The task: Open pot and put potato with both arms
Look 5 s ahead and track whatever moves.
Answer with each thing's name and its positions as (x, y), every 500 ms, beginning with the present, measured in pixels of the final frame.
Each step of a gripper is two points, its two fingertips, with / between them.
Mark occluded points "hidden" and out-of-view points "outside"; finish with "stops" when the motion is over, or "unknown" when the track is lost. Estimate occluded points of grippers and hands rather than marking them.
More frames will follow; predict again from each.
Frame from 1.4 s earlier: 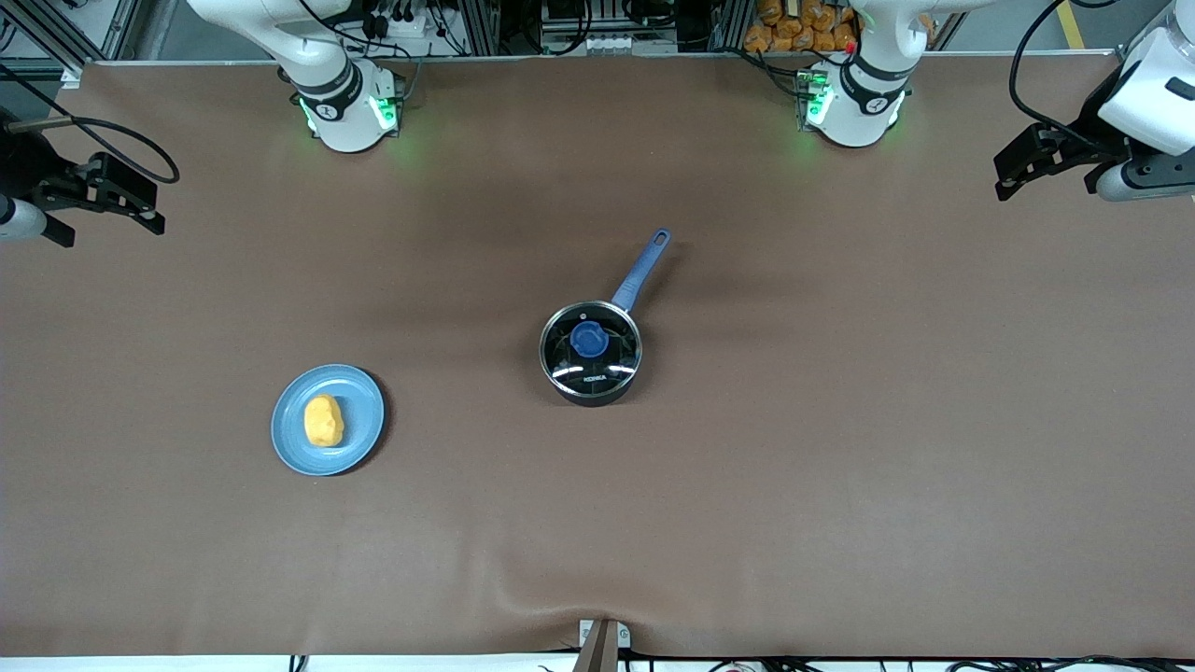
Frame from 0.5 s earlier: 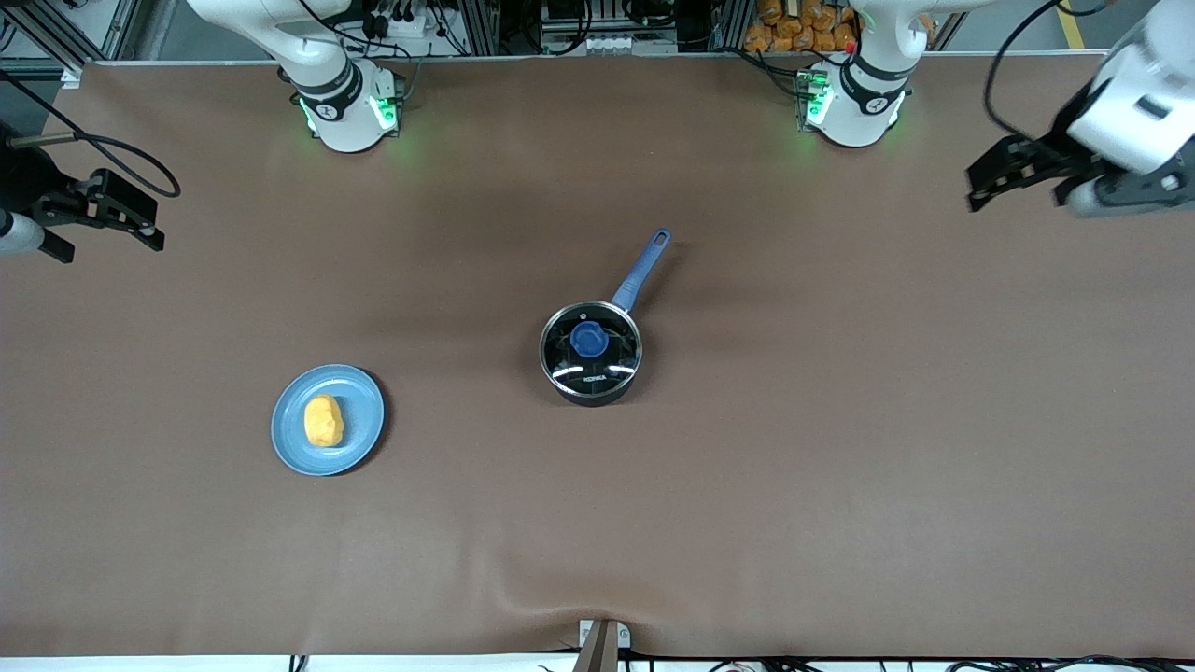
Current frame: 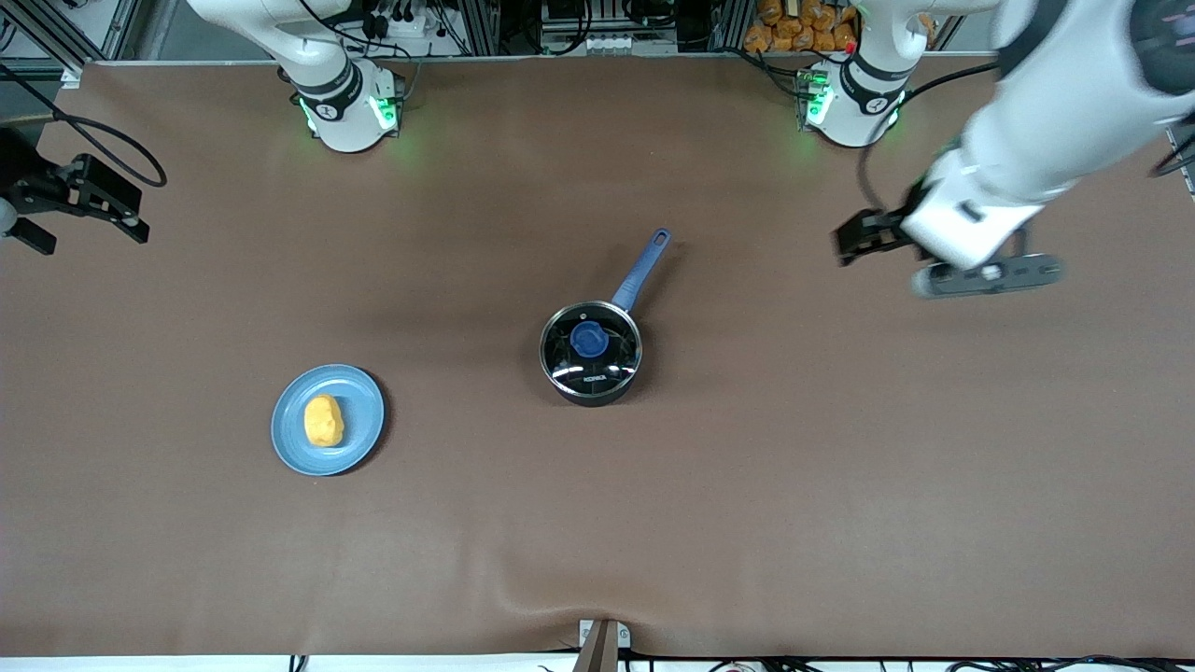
glass lid with blue knob: (590, 347) (590, 347) (590, 347) (590, 347) (590, 347) (590, 347) (594, 349) (617, 358) (751, 362) (894, 365) (907, 370)
yellow potato: (323, 420) (323, 420) (323, 420) (323, 420) (323, 420) (323, 420) (323, 420) (325, 423) (318, 430) (304, 405) (324, 379)
robot's left gripper: (842, 260)/(913, 253) (664, 295)/(725, 275) (582, 347)/(630, 317) (573, 350)/(617, 321) (566, 356)/(608, 327) (564, 355)/(605, 326) (574, 354)/(599, 336) (586, 365)/(614, 344) (730, 361)/(765, 343) (903, 362)/(941, 356) (897, 369)/(930, 365)
robot's right gripper: (58, 247)/(144, 236) (64, 243)/(150, 230) (85, 262)/(167, 249) (161, 329)/(230, 318) (221, 369)/(281, 359) (261, 405)/(315, 397) (285, 420)/(336, 412) (301, 420)/(340, 416) (311, 429)/(340, 425) (289, 403)/(321, 397) (286, 368)/(324, 363)

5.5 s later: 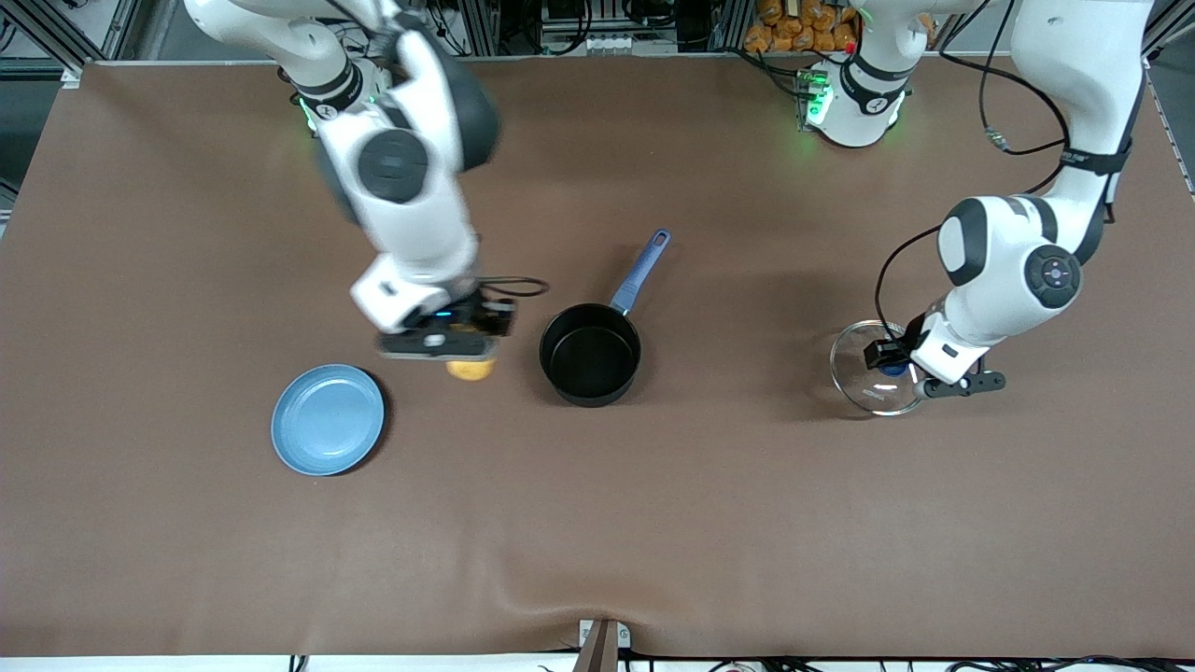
yellow potato: (470, 357) (566, 348) (583, 358) (588, 366) (588, 371) (586, 375) (567, 371) (513, 340) (547, 359) (572, 371) (583, 374)
robot's left gripper: (872, 365)/(901, 362) (860, 367)/(888, 363) (880, 376)/(928, 370) (975, 326)/(1037, 320) (1021, 264)/(1097, 259) (1015, 240)/(1094, 237) (1012, 241)/(1090, 239) (1009, 239)/(1087, 237) (1017, 237)/(1095, 234) stops
robot's right gripper: (449, 342)/(485, 343) (551, 334)/(582, 335) (568, 345)/(597, 345) (575, 359)/(604, 359) (574, 362)/(603, 363) (572, 362)/(605, 363) (559, 361)/(586, 363) (491, 301)/(525, 302) (541, 333)/(571, 334) (558, 361)/(585, 362) (575, 358)/(601, 359)

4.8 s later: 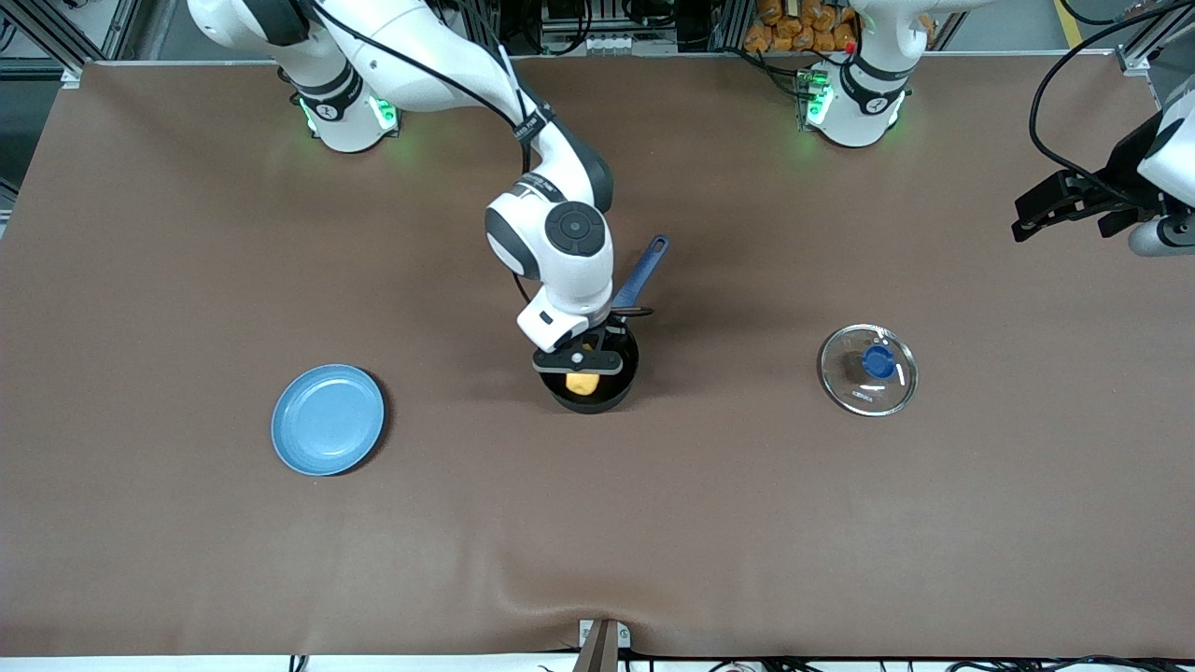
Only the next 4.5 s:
robot's left gripper: (1019, 235)/(1098, 230) (1019, 233)/(1097, 227) (1019, 234)/(1097, 228) (1015, 237)/(1092, 231) (1010, 228)/(1088, 223) (999, 219)/(1078, 215) (993, 216)/(1072, 214) (992, 215)/(1071, 212) (990, 211)/(1070, 209) (983, 208)/(1062, 207)
robot's right gripper: (570, 357)/(596, 358) (567, 359)/(608, 361) (541, 367)/(586, 371) (381, 352)/(439, 351) (196, 321)/(272, 320) (152, 290)/(230, 291) (132, 282)/(212, 276) (81, 270)/(163, 264) (88, 249)/(169, 243) (84, 250)/(165, 245)

